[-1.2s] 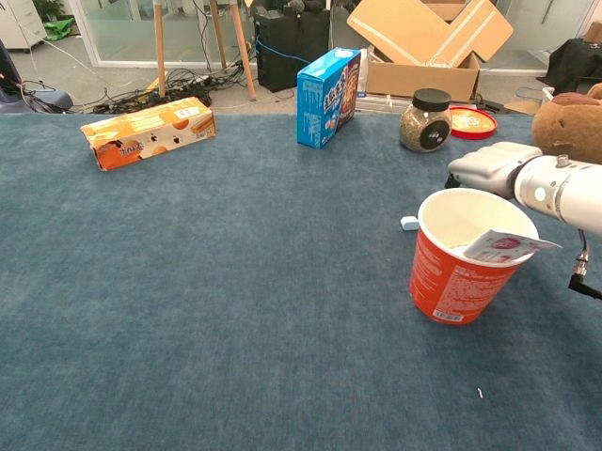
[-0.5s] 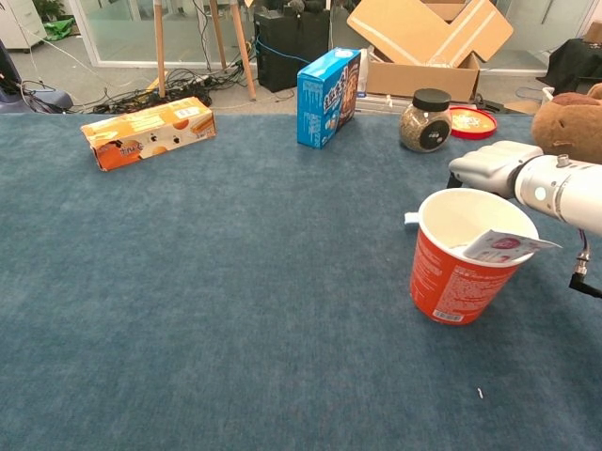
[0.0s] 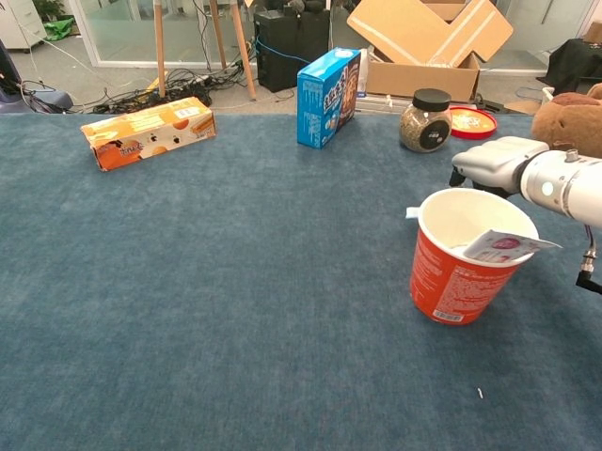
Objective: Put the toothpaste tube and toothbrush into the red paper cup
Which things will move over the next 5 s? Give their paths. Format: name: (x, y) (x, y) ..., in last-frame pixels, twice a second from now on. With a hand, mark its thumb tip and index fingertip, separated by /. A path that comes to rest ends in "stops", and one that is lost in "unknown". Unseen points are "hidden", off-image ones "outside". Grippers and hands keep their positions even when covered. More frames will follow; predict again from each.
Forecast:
light blue toothbrush: (466, 219) (482, 194) (502, 150) (488, 123) (461, 142) (449, 172) (446, 196) (449, 223) (434, 226) stops
five-fingered robot hand: (473, 222)/(467, 214) (491, 198)/(488, 190) (507, 157)/(509, 148) (495, 138)/(500, 125) (471, 160)/(474, 146) (457, 188)/(459, 175) (452, 208)/(454, 195) (465, 221)/(464, 197) (482, 215)/(464, 175) outside outside

